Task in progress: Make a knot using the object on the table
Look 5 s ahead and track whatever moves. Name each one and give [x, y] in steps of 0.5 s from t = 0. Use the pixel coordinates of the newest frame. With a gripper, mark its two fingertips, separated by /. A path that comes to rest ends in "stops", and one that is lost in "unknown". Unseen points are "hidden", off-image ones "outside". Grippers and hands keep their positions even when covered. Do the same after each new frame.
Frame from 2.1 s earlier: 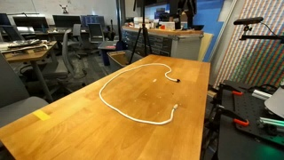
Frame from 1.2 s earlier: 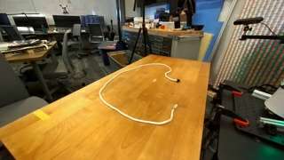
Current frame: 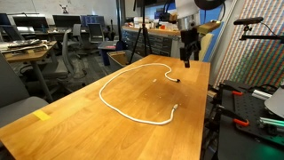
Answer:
gripper: [196, 61]/[188, 67] [195, 65]/[186, 73] [189, 71]/[178, 77] [193, 72]/[179, 75] [197, 72]/[182, 73] [197, 72]/[182, 74] [197, 72]/[184, 74] [195, 67]/[187, 71] [193, 66]/[187, 71] [184, 69]/[178, 73] [178, 75]/[171, 78]

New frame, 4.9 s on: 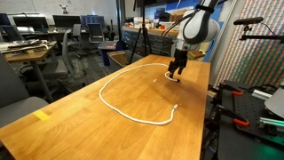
gripper: [179, 74]/[171, 78] [176, 78]/[172, 80] [172, 79]/[172, 80] [160, 92]/[160, 92] [165, 93]/[162, 97] [186, 79]/[181, 88] [194, 81]/[198, 92] [212, 69]/[231, 78] [210, 66]/[231, 76] [192, 79]/[213, 88] [187, 77]/[208, 87]

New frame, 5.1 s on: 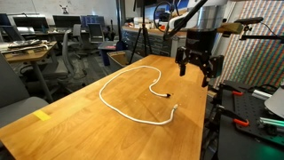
white rope: [138, 96] [138, 96] [138, 96] [138, 96] [137, 96] [136, 96] [138, 92] [143, 84] [152, 81] [157, 82] [157, 82]
gripper: [183, 76]/[203, 86] [186, 79]/[210, 88] [170, 80]/[189, 91] [165, 93]/[181, 103] [165, 105]/[176, 113] [168, 109]/[170, 111] [173, 94]/[173, 94] [185, 70]/[185, 70] [199, 60]/[199, 60] [201, 65]/[202, 66] [193, 79]/[200, 84]

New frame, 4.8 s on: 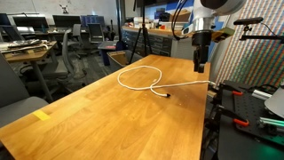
white rope: [157, 82] [157, 82] [157, 83] [156, 83] [156, 84] [156, 84] [156, 85] [155, 83] [154, 79] [152, 74] [152, 73]
gripper: [196, 72]/[201, 73] [183, 86]/[190, 95] [161, 84]/[163, 91] [160, 90]/[161, 96] [158, 90]/[158, 99] [155, 94]/[154, 103] [157, 98]/[156, 104] [158, 104]/[157, 105] [150, 91]/[150, 93] [140, 38]/[140, 39] [148, 49]/[148, 50]

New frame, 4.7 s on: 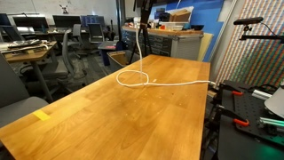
white rope: [152, 72] [152, 74] [151, 76] [151, 78] [152, 79] stops
gripper: [142, 28]/[142, 29] [149, 61]/[149, 62] [141, 57]/[141, 58] [134, 53]/[134, 55] [135, 52]/[134, 57] [139, 56]/[138, 61] [149, 53]/[146, 59] [152, 57]/[146, 61] [143, 61]/[138, 66] [141, 66]/[136, 71] [140, 69]/[138, 73]

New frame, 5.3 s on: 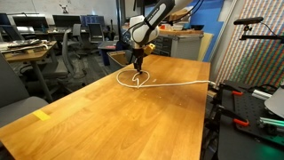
white rope: [153, 80] [151, 80] [149, 80] [147, 81] [148, 83] [148, 83] [148, 83] [148, 83] [148, 83] [148, 82] [146, 79]
gripper: [140, 70]/[139, 72] [138, 70]/[138, 70] [130, 60]/[129, 61] [118, 62]/[118, 62] [134, 63]/[133, 66] [143, 55]/[144, 62] [141, 63]/[141, 70] [143, 69]/[143, 76] [140, 72]/[140, 75] [139, 72]/[139, 72] [132, 51]/[132, 52]

